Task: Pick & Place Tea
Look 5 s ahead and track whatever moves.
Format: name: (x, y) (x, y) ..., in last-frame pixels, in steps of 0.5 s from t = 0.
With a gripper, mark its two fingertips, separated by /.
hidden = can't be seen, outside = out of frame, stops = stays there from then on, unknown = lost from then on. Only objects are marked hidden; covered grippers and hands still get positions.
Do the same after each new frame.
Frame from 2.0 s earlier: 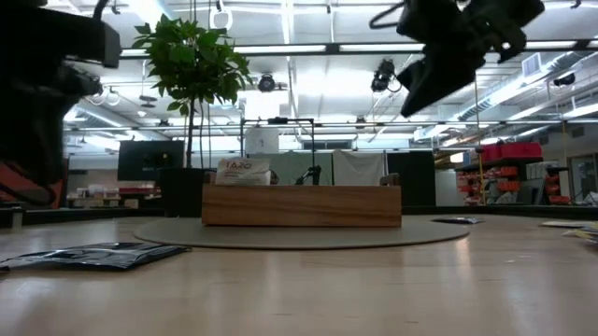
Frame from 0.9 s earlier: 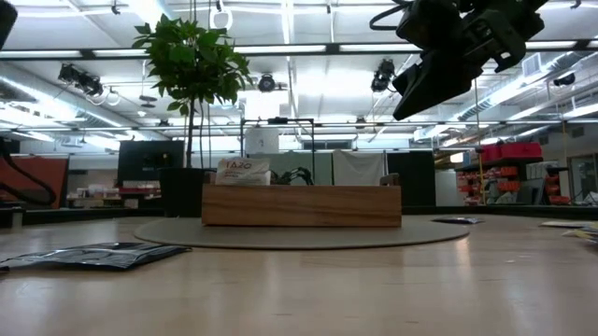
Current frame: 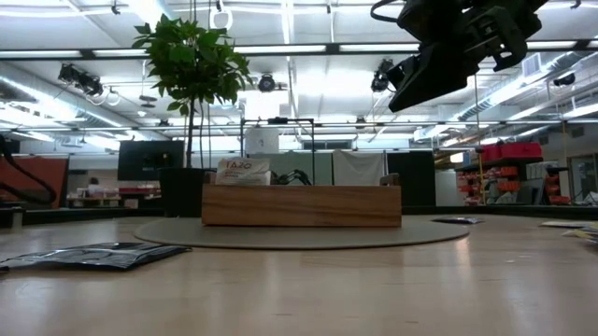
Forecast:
orange and white tea packet: hidden hidden (3, 220) (109, 127) (116, 232) (116, 232) (116, 232) (120, 235) (121, 234) (129, 223) (126, 230)
robot's left gripper: outside outside outside (90, 91)/(90, 91) (133, 74)/(132, 75) (131, 138)/(131, 141) (117, 201)/(118, 211) (122, 224)/(120, 228) (133, 224)/(133, 224) (133, 204)/(133, 204) (166, 110)/(166, 110)

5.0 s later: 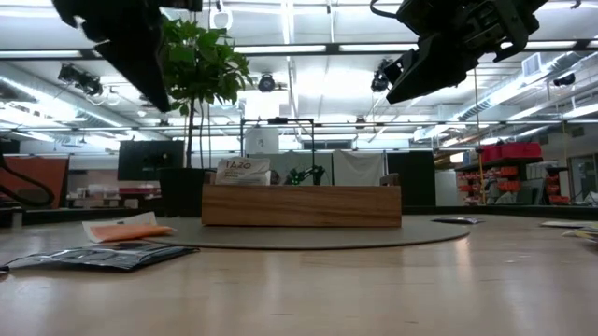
orange and white tea packet: (126, 230) (126, 230) (126, 229) (126, 227) (126, 228) (125, 229) (125, 230) (127, 230) (128, 222) (172, 158) (224, 80)
robot's left gripper: (166, 110)/(166, 110) (116, 186)/(119, 186) (98, 202)/(98, 206) (93, 230)/(95, 235) (88, 229)/(86, 232) (108, 215)/(110, 212) (106, 218)/(110, 216) (100, 239)/(100, 244) (103, 243)/(103, 244) (157, 162)/(157, 162) (210, 98)/(210, 99)

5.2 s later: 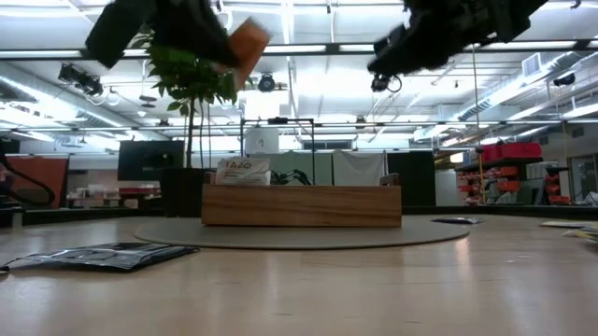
orange and white tea packet: (239, 54) (270, 32) (300, 11) (321, 2) (330, 1) (329, 0) hidden hidden (323, 21) (322, 34) (317, 40)
robot's left gripper: (237, 62)/(237, 63) (286, 17)/(286, 17) (310, 10)/(310, 10) (326, 0)/(326, 0) outside outside outside outside (322, 7)/(321, 10) (276, 10)/(274, 15) outside
robot's right gripper: (371, 64)/(369, 64) outside outside outside outside outside outside outside outside (327, 46)/(327, 46) (318, 25)/(318, 25)

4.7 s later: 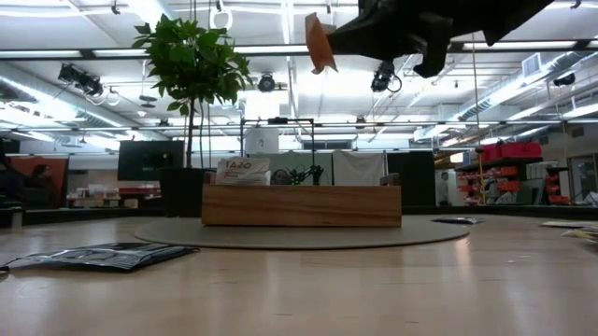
orange and white tea packet: (321, 43) (313, 38) (303, 36) (306, 39) (311, 69) (311, 86) (310, 91) (310, 91) (303, 91) (282, 87) (260, 82)
robot's left gripper: outside outside (317, 37)/(320, 35) (298, 52)/(302, 54) (279, 48)/(282, 52) (291, 20)/(296, 23) (316, 50)/(327, 43) (331, 72)/(339, 69) (330, 74)/(334, 74) (328, 73)/(328, 73) (289, 57)/(289, 57)
robot's right gripper: (325, 43)/(325, 43) (319, 29)/(319, 29) (321, 34)/(321, 34) (326, 37)/(326, 37) (335, 63)/(335, 63) (339, 78)/(339, 78) (338, 75)/(338, 75) (337, 73)/(337, 73) (339, 77)/(339, 77) (338, 73)/(338, 73) (335, 68)/(324, 67)

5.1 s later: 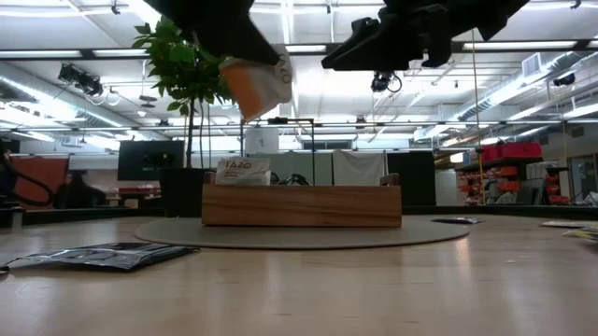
orange and white tea packet: (256, 81) (225, 97) (238, 54) (245, 54) (247, 125) (256, 143) (253, 151) (253, 151) (252, 153) (248, 166) (244, 179)
robot's left gripper: (276, 60)/(276, 60) (237, 74)/(237, 74) (267, 15)/(267, 15) (234, 13)/(234, 13) (253, 99)/(253, 99) (262, 121)/(262, 121) (263, 131)/(263, 131) (265, 136)/(265, 136) (259, 130)/(259, 130) (256, 151)/(256, 152) (247, 148)/(256, 153)
robot's right gripper: (334, 66)/(323, 65) (337, 38)/(322, 43) (336, 18)/(317, 32) (343, 20)/(320, 34) (339, 10)/(318, 27) (338, 7)/(317, 26) (345, 3)/(321, 22) (345, 11)/(322, 28) stops

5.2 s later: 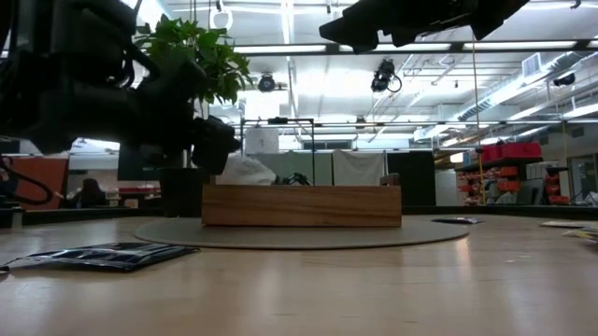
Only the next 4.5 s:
robot's left gripper: (221, 137)/(239, 145) (206, 115)/(226, 126) (160, 13)/(171, 5) outside outside (34, 39)/(32, 36) outside (95, 116)/(93, 115) (168, 128)/(168, 127) (82, 116)/(81, 115)
robot's right gripper: (346, 16)/(322, 31) (354, 35)/(328, 49) (372, 72)/(346, 86) (370, 75)/(350, 89) (411, 93)/(387, 114) (489, 136)/(457, 152) (532, 150)/(488, 161) (373, 72)/(349, 74) (442, 121)/(432, 135) (515, 116)/(510, 127)

